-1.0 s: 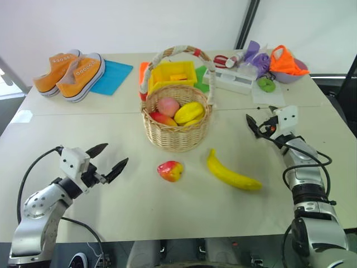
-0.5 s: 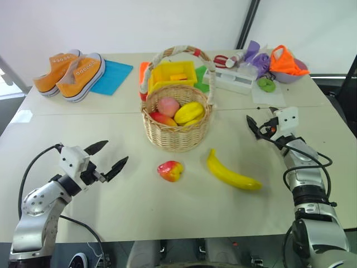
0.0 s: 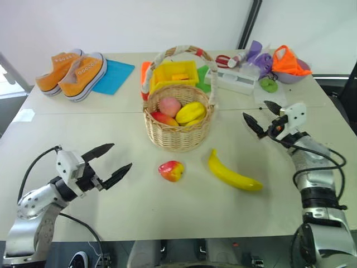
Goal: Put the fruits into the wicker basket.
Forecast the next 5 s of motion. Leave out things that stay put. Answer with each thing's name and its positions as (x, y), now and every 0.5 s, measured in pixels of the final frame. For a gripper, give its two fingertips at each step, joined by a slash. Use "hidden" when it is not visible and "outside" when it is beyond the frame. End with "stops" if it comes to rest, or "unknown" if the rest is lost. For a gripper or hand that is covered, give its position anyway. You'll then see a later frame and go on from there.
yellow banana: (232, 174) (232, 174) (232, 174) (232, 173) (224, 159) (189, 106) (186, 96) (169, 79) (165, 102) stops
wicker basket: (178, 112) (178, 112) (178, 112) (178, 112) (178, 112) (177, 110) (167, 102) stops
left gripper: (115, 144)/(132, 163) (138, 147)/(152, 171) (129, 154)/(141, 181) (125, 167)/(135, 198) (124, 162)/(135, 192) (115, 142)/(132, 162) (117, 142)/(134, 162) (119, 141)/(137, 161) (119, 139)/(137, 159) (118, 156)/(131, 181) (111, 168)/(122, 196)
right gripper: (243, 113)/(264, 101) (228, 151)/(236, 126) (221, 172)/(227, 146) (218, 179)/(226, 160) (214, 165)/(221, 154) (181, 117)/(188, 103) (180, 106)/(187, 93) (162, 91)/(170, 78) (153, 103)/(166, 76) (176, 141)/(181, 111) (170, 185)/(169, 158)

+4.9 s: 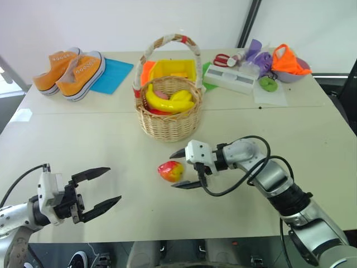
yellow banana: (166, 103) (166, 103) (166, 103) (166, 103) (166, 103) (166, 103) (166, 103) (221, 102) (251, 109) (280, 117) (291, 119)
red and yellow wax apple: (171, 171) (170, 170) (172, 112) (165, 85) (161, 90) (162, 89) (170, 85) (226, 86) (258, 94) (291, 102) (300, 104)
wicker basket: (167, 102) (167, 102) (167, 102) (167, 102) (167, 102) (167, 102) (167, 101) (226, 100) (256, 109) (286, 117) (295, 119)
left gripper: (110, 168)/(122, 196) (112, 166)/(124, 194) (104, 142)/(121, 165) (104, 131)/(124, 148) (107, 132)/(127, 149) (113, 119)/(135, 134) (114, 126)/(137, 139) (121, 122)/(142, 137) (136, 126)/(153, 144) (151, 131)/(165, 151) (155, 132)/(167, 152)
right gripper: (171, 186)/(169, 157) (168, 182)/(167, 159) (166, 125)/(177, 100) (155, 95)/(167, 73) (175, 96)/(189, 73) (184, 77)/(204, 63) (191, 70)/(200, 69) (259, 75)/(267, 74) (286, 86)/(302, 87) (313, 98)/(336, 99) (287, 116)/(329, 109)

